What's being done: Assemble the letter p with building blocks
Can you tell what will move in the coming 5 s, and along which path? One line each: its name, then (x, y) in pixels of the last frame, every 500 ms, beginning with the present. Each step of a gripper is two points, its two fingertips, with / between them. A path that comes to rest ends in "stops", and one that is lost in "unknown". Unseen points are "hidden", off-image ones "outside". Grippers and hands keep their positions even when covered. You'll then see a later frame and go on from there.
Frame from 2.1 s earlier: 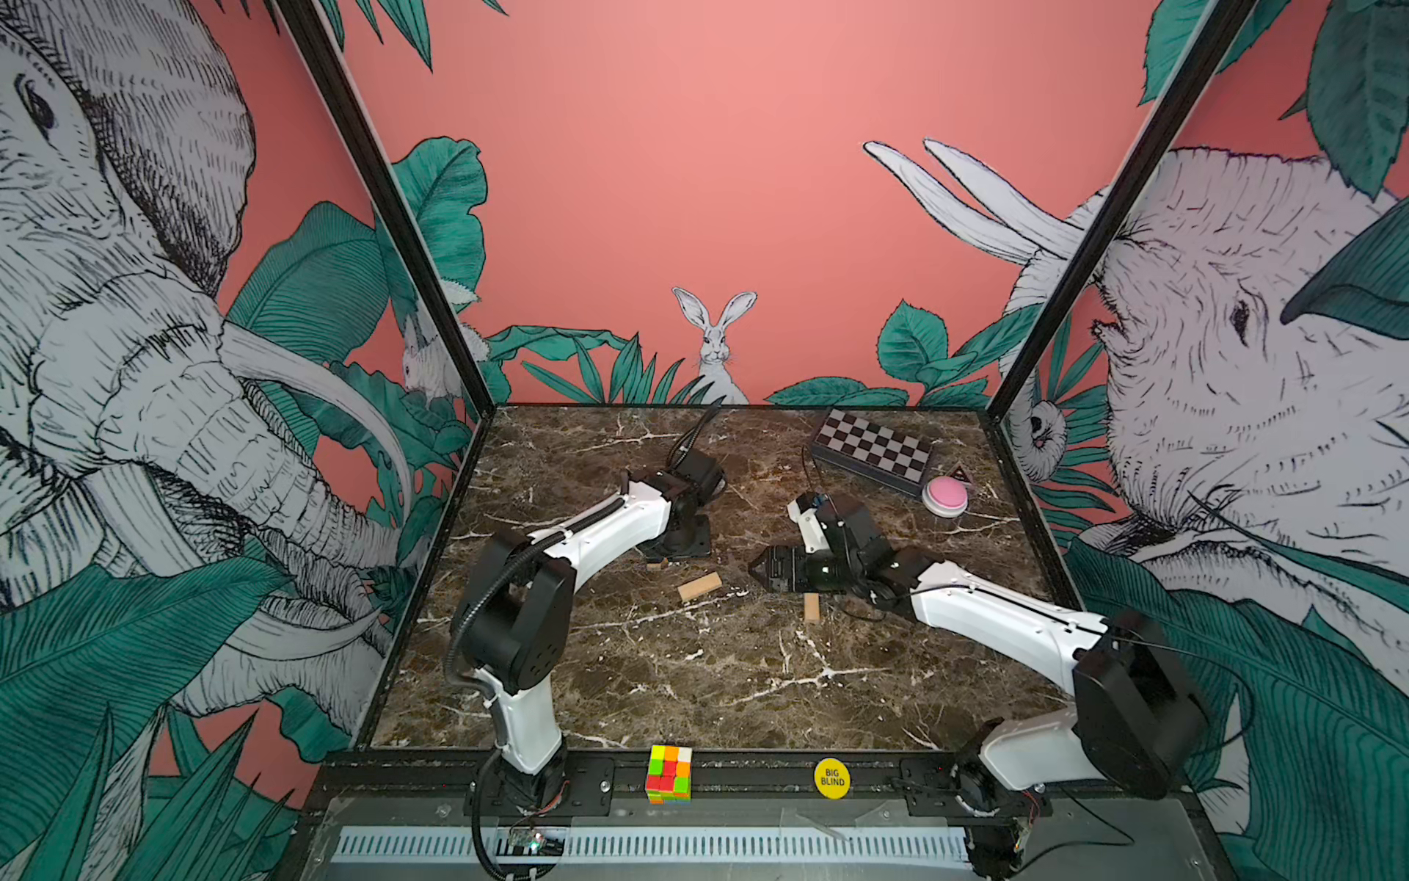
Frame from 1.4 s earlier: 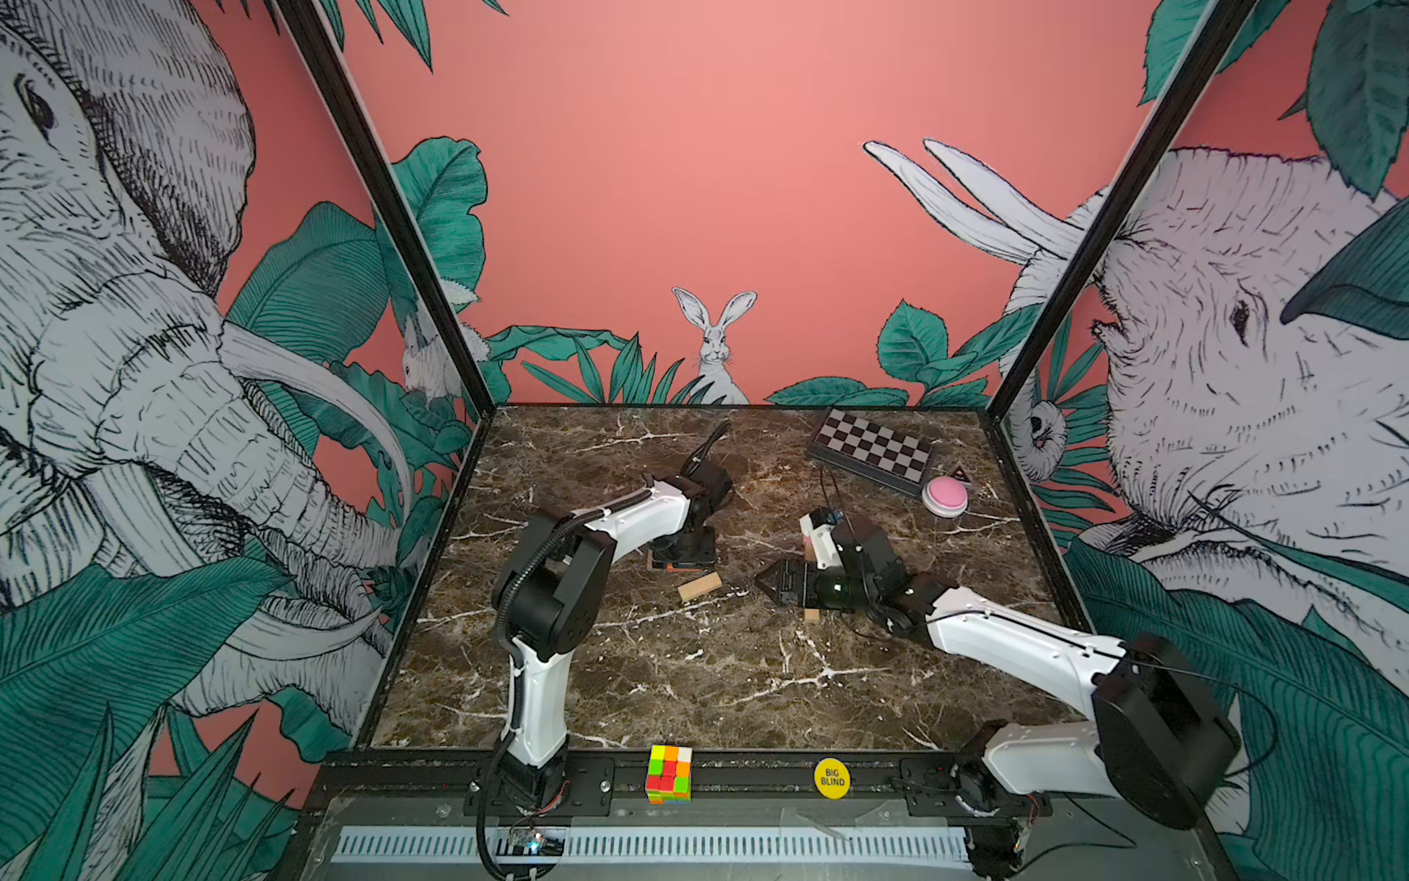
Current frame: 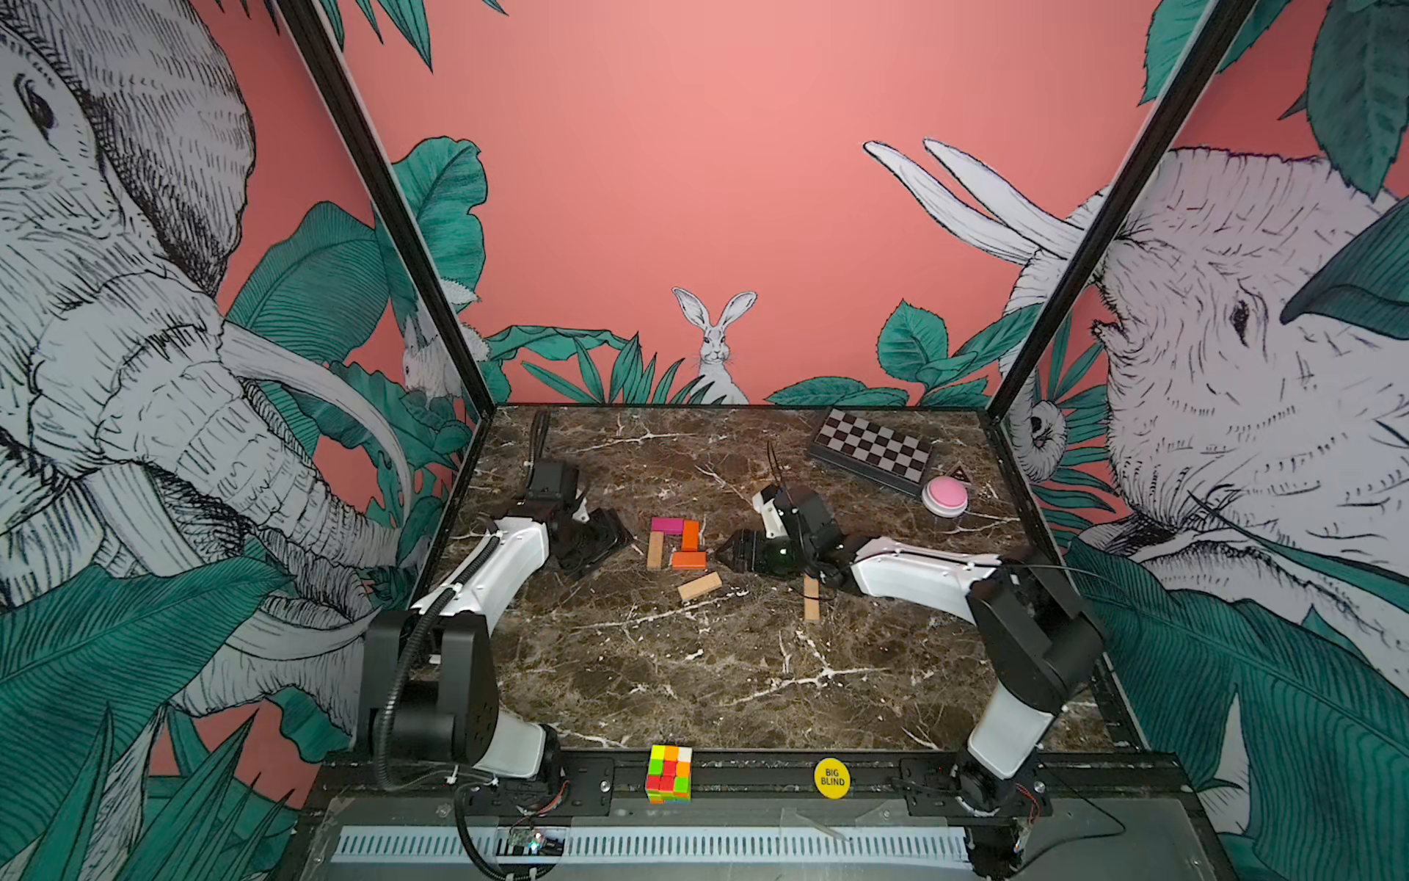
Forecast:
robot's left gripper: (604, 561)/(633, 539) (631, 566)/(642, 549) (633, 556)/(644, 540) (635, 555)/(646, 539) (638, 553)/(648, 537) (638, 552)/(648, 537) (637, 552)/(647, 536) (625, 560)/(635, 543) stops
robot's right gripper: (715, 556)/(745, 563) (697, 566)/(717, 573) (692, 560)/(712, 567) (685, 553)/(704, 562) (680, 551)/(699, 560) (676, 549)/(694, 559) (692, 551)/(708, 557) (672, 564)/(674, 564) (670, 575)/(672, 575) stops

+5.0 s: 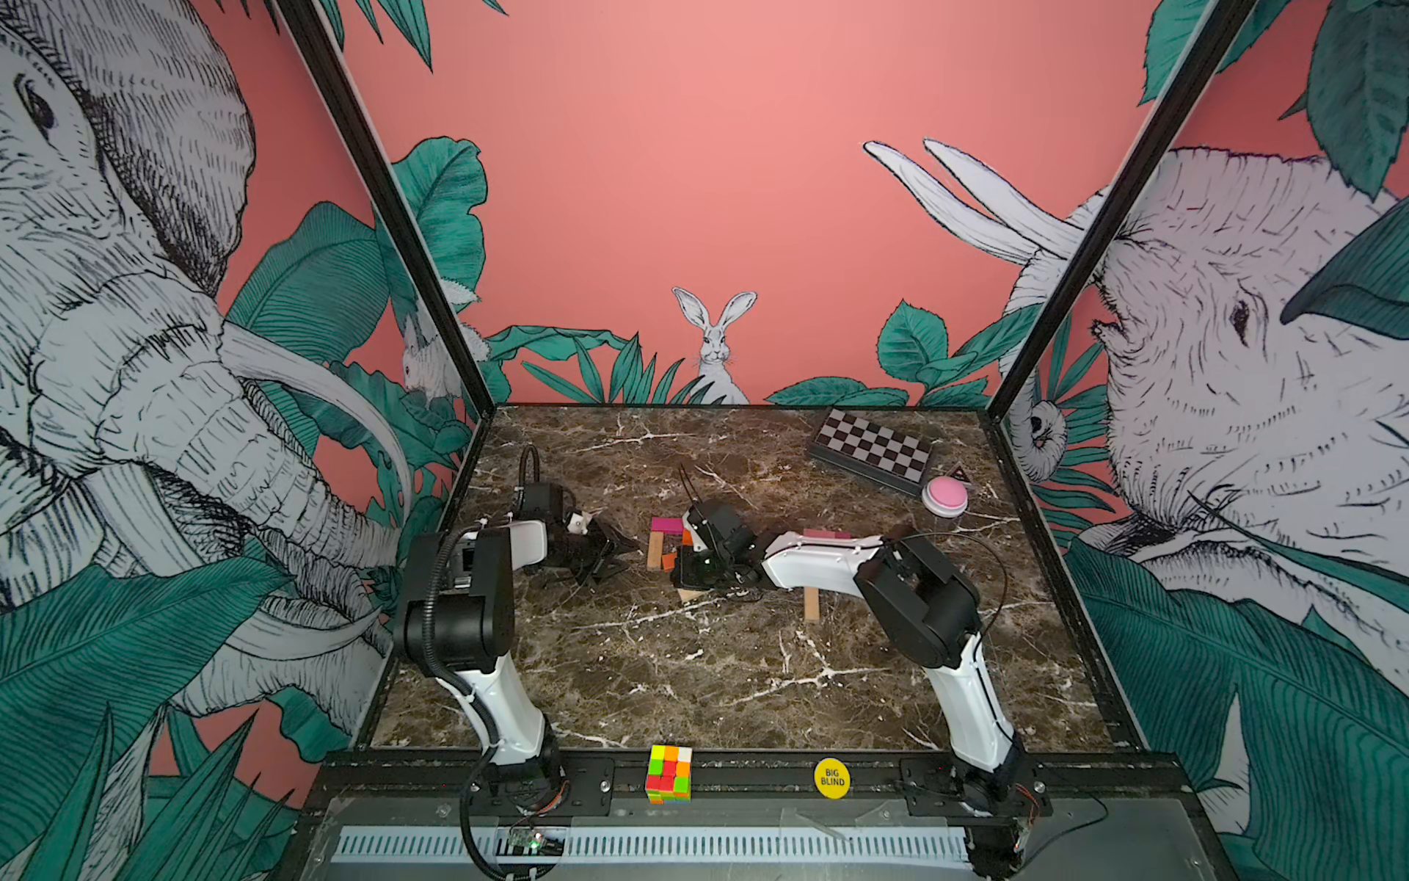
robot's left gripper: (628, 565)/(638, 548) (630, 562)/(637, 551) (640, 560)/(644, 554) (643, 559)/(646, 553) (644, 559)/(647, 553) (644, 560)/(647, 553) (644, 559)/(647, 553) (642, 559)/(646, 552) (637, 557)/(641, 549) (635, 540)/(642, 527) (641, 525)/(649, 507)
robot's right gripper: (669, 578)/(671, 578) (669, 576)/(671, 576) (669, 575)/(670, 575) (667, 573)/(669, 574) (668, 572)/(670, 572) (668, 570)/(669, 570) (666, 568)/(668, 569) (674, 569)/(675, 569) (711, 547)/(719, 549) (699, 536)/(719, 545) (687, 521)/(705, 532)

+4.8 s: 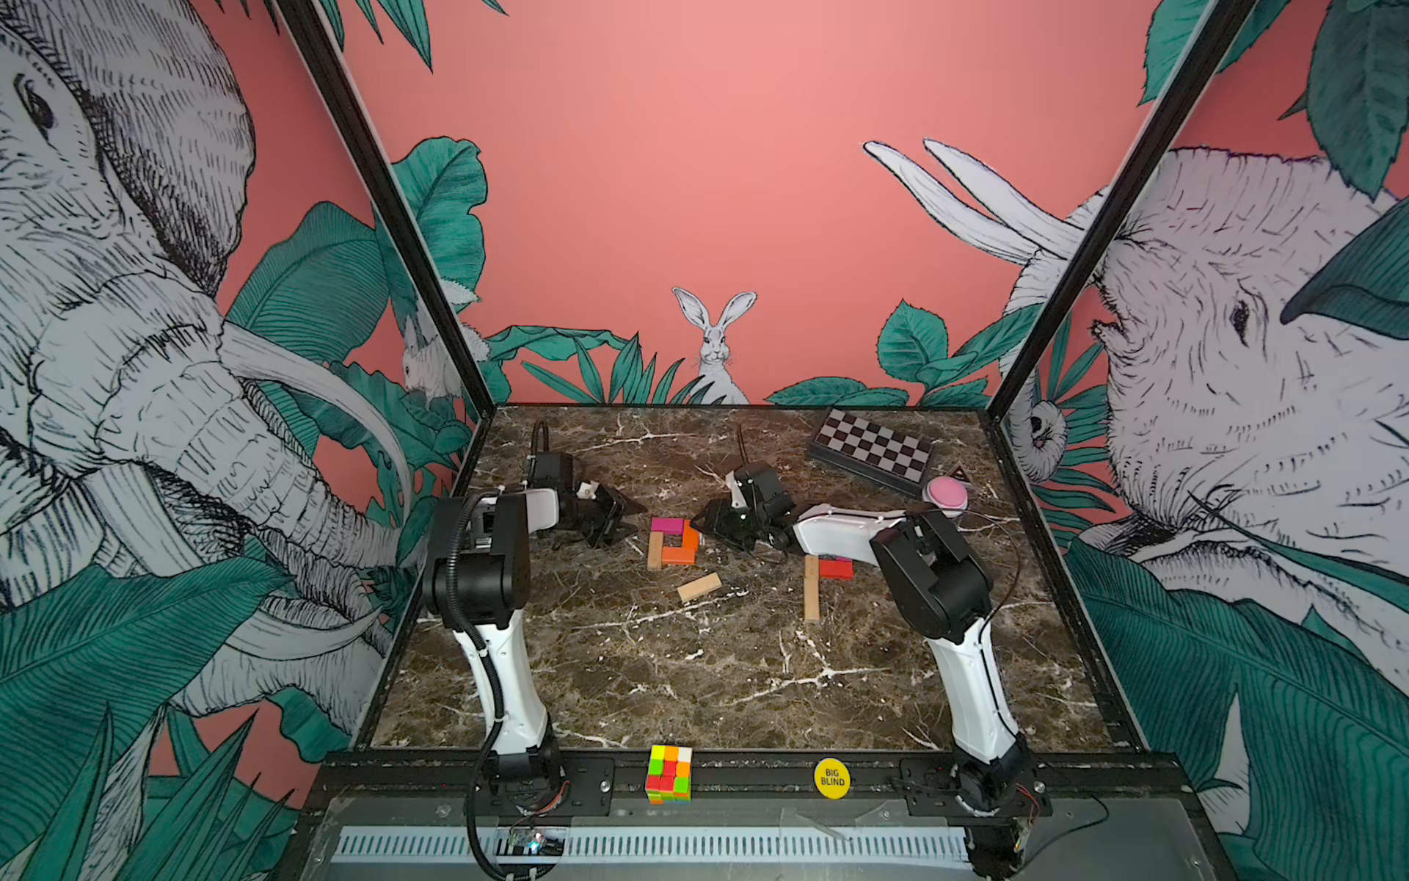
robot's left gripper: (637, 529)/(646, 511) (647, 523)/(656, 505) (649, 523)/(658, 505) (650, 524)/(659, 505) (645, 522)/(654, 504) (626, 519)/(650, 506) (685, 583)/(713, 596) (683, 579)/(708, 601) (690, 586)/(709, 603) (701, 599)/(710, 607) (653, 615)/(666, 618)
robot's right gripper: (689, 524)/(708, 534) (684, 519)/(702, 529) (681, 517)/(699, 528) (678, 517)/(696, 527) (684, 516)/(702, 527) (708, 488)/(733, 496) (766, 516)/(804, 523) (781, 533)/(819, 542) stops

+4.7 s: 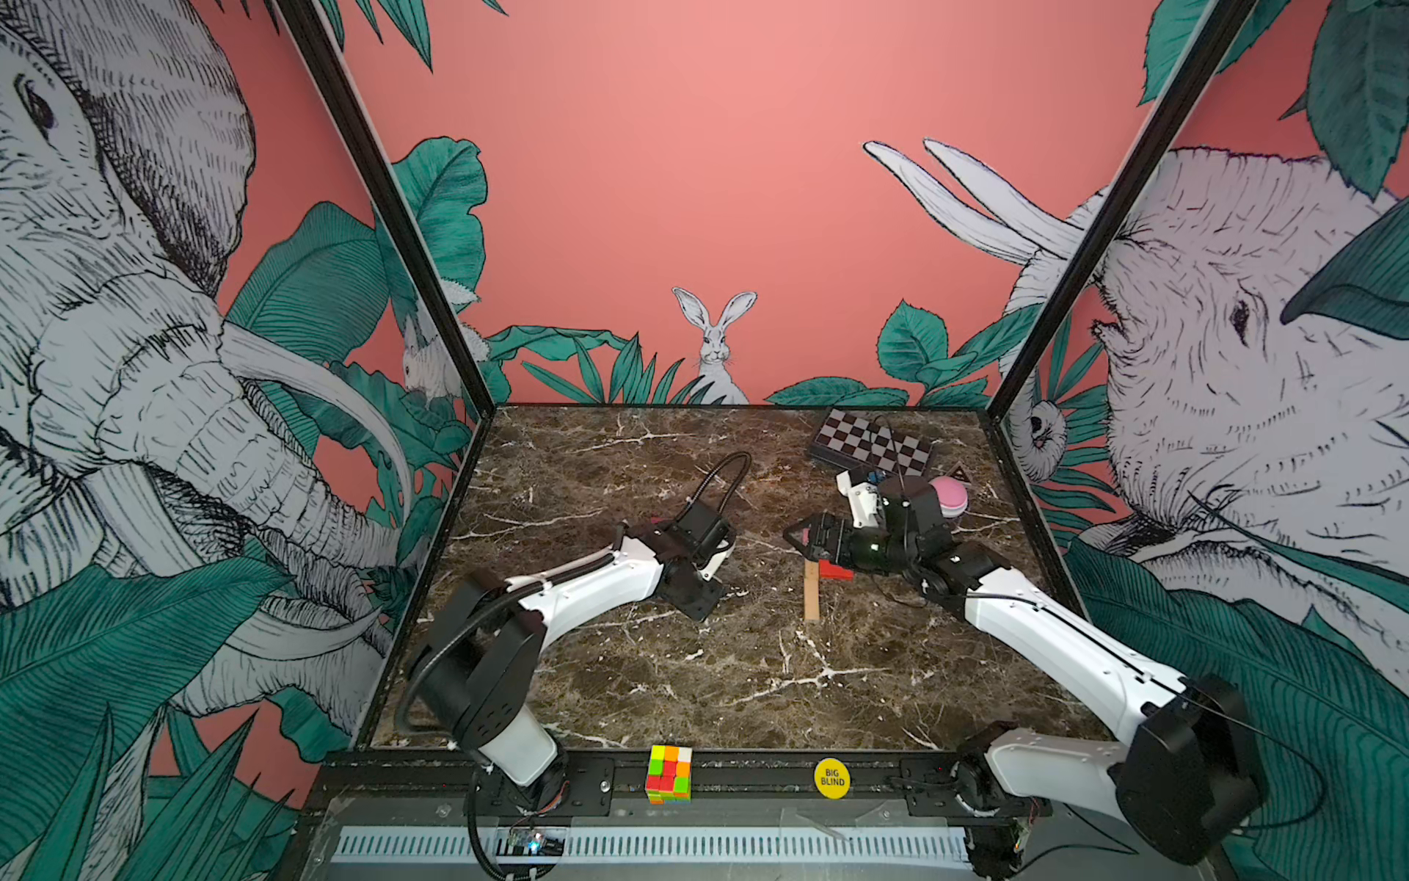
robot's left gripper: (694, 597)/(704, 604) (622, 632)/(635, 632) (634, 628)/(647, 628) (645, 609)/(658, 610) (645, 603)/(657, 604) stops

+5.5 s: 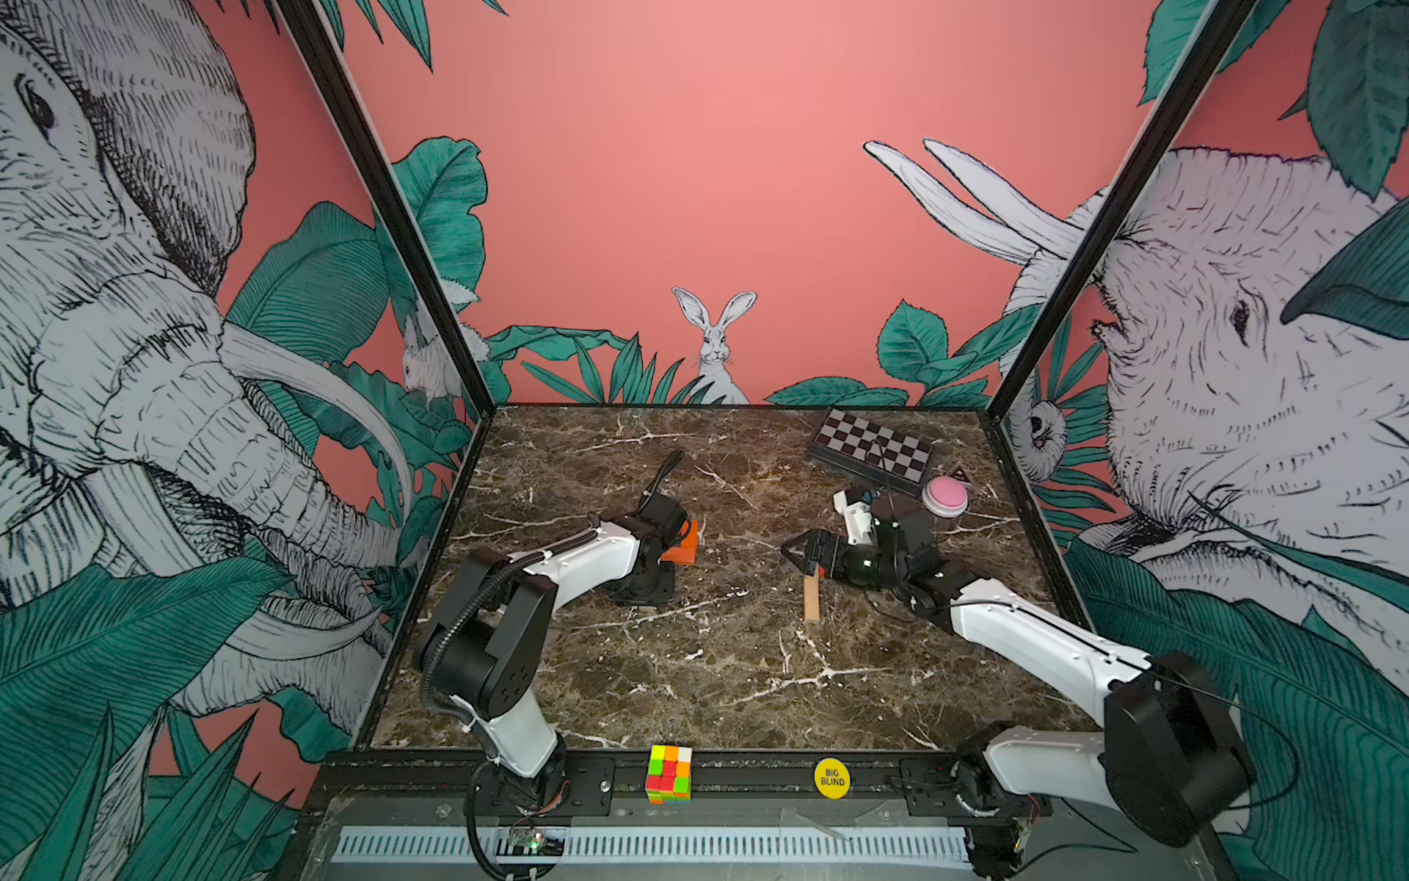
robot's left gripper: (636, 599)/(657, 599) (629, 582)/(652, 582) (717, 529)/(723, 528) (783, 544)/(788, 543) (651, 574)/(673, 573) (636, 605)/(660, 605) stops
robot's right gripper: (782, 549)/(817, 561) (789, 526)/(825, 538) (855, 507)/(890, 532) (864, 521)/(892, 552) (823, 524)/(854, 546) (788, 538)/(819, 558) stops

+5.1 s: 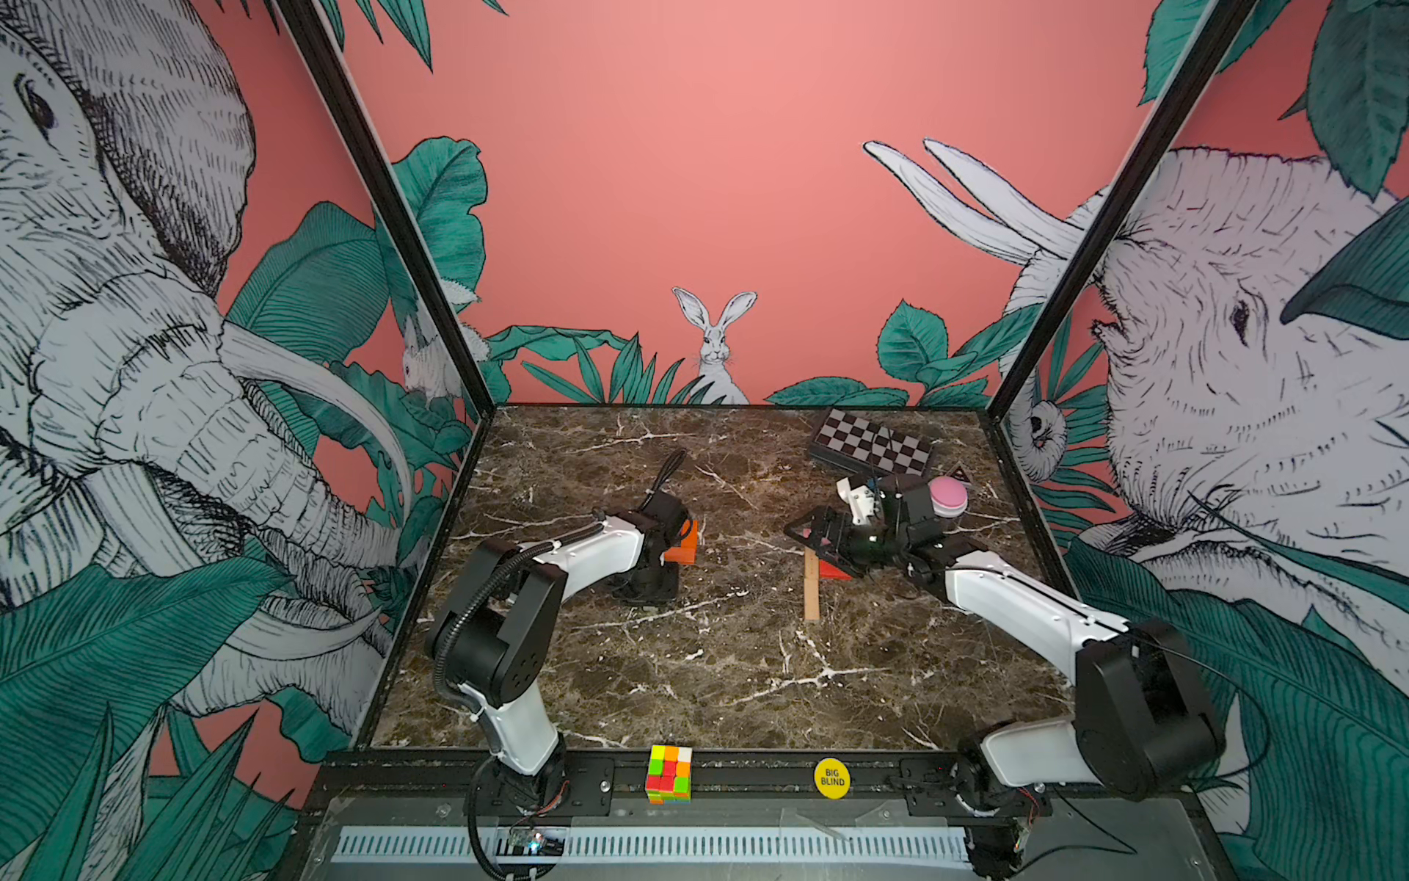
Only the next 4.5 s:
robot's left gripper: (645, 603)/(659, 603) (644, 605)/(657, 605) (645, 605)/(658, 604) (646, 603)/(659, 603) (646, 603)/(659, 602) (640, 603)/(662, 603) (640, 584)/(663, 584) (630, 519)/(686, 518) (754, 539)/(793, 533) (793, 541)/(824, 529)
robot's right gripper: (785, 531)/(814, 552) (782, 532)/(812, 554) (781, 533)/(811, 555) (780, 534)/(809, 556) (779, 535)/(808, 557) (778, 534)/(807, 557) (778, 534)/(808, 556) (803, 502)/(833, 524) (853, 519)/(885, 548) (853, 532)/(883, 562)

